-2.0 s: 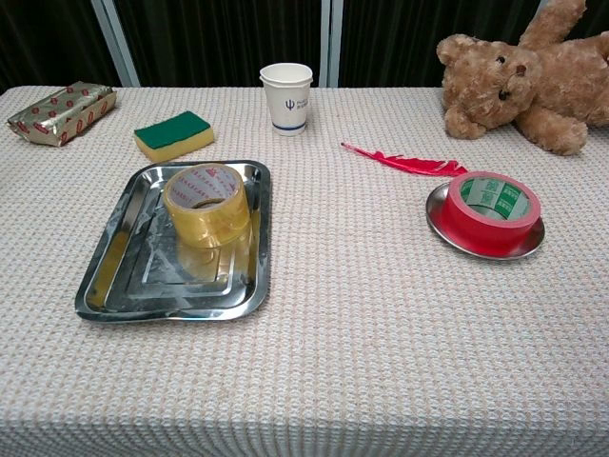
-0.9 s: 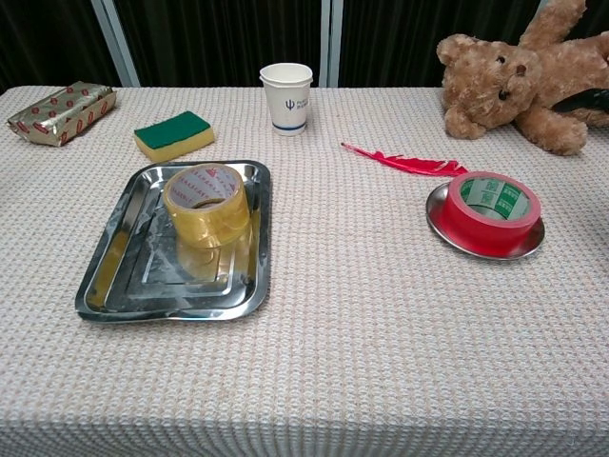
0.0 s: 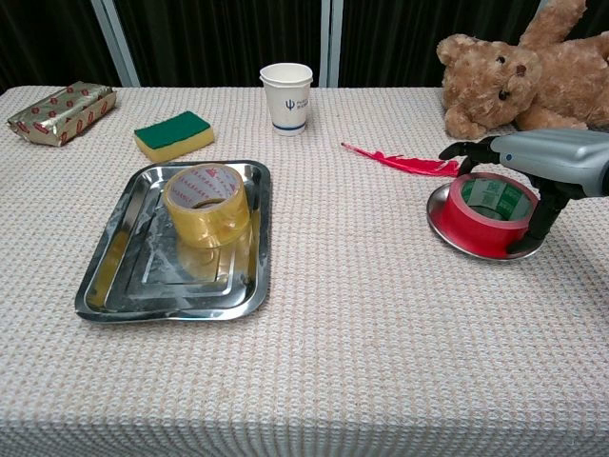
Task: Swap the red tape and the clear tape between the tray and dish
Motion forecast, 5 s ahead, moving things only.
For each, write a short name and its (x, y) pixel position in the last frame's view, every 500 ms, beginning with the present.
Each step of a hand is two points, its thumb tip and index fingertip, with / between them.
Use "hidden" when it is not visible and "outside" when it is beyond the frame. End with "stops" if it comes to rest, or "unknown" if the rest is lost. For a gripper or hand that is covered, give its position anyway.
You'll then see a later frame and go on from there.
red tape roll: (488, 214) (482, 179) (409, 192) (350, 234) (342, 248) stops
clear yellowish tape roll: (207, 205) (207, 205) (207, 205) (207, 205) (207, 205) (207, 205) (207, 205) (207, 205) (208, 204) (216, 198) (272, 152)
left robot hand: outside outside outside outside outside outside (111, 230)/(178, 134) (150, 233)/(220, 148) (171, 238)/(242, 163) (188, 224)/(250, 161) (247, 177)/(304, 117)
right robot hand: (508, 250)/(441, 157) (501, 217)/(436, 115) (434, 234)/(345, 125) (382, 270)/(286, 170) (385, 267)/(290, 167) (489, 185)/(409, 67) outside outside outside outside outside

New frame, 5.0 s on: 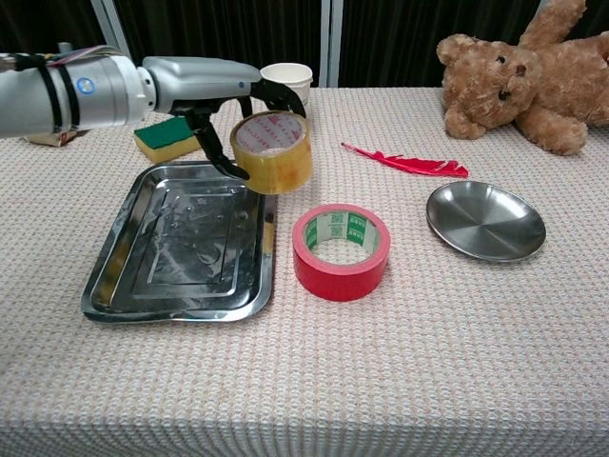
red tape roll: (341, 251) (341, 251) (341, 251) (341, 251) (341, 251) (341, 251) (335, 243) (322, 221) (232, 206) (192, 203) (191, 203)
clear yellowish tape roll: (272, 152) (324, 160) (325, 161) (325, 162) (325, 162) (325, 162) (325, 162) hidden (325, 162) stops
left robot hand: (247, 177)/(304, 117) (304, 182)/(349, 129) (273, 183)/(330, 113) (266, 227)/(345, 141) (282, 261)/(385, 183) (297, 273)/(408, 215) (292, 272)/(398, 226) (283, 252)/(381, 207) (200, 234)/(284, 187) (155, 223)/(241, 156) (46, 189)/(108, 91)

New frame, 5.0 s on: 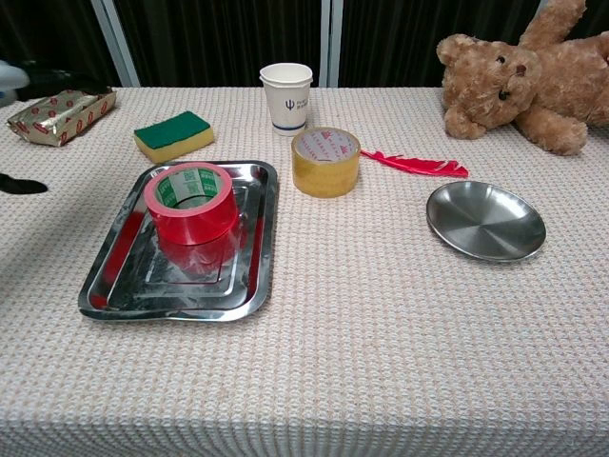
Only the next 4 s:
clear yellowish tape roll: (325, 162) (325, 162) (325, 162) (326, 162) (329, 156) (365, 134) (494, 165) (491, 201) (488, 208)
right robot hand: outside (470, 160)/(404, 53) (383, 177)/(321, 90) (345, 184)/(287, 107) (336, 183)/(286, 111) (373, 164)/(330, 106) (503, 198)/(456, 133) (501, 233)/(448, 160) (533, 205)/(481, 90)

